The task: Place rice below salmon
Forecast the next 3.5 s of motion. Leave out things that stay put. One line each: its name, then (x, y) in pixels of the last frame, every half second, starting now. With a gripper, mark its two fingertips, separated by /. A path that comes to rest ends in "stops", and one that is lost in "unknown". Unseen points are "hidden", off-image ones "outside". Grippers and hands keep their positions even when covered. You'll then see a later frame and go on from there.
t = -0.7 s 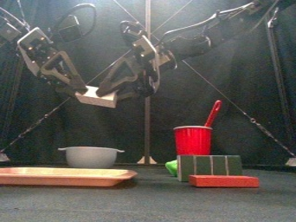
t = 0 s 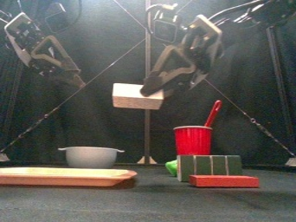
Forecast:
white rectangular rice block: (138, 96) (205, 119) (219, 124) (221, 129) (234, 157) (240, 171) (244, 181) (244, 183)
robot's right gripper: (152, 81)/(150, 97) (225, 98)/(208, 119) (227, 88)/(221, 110) (234, 101)/(222, 114) (243, 134)/(228, 139) (246, 152)/(232, 153) (250, 154)/(234, 154) (249, 154)/(232, 156)

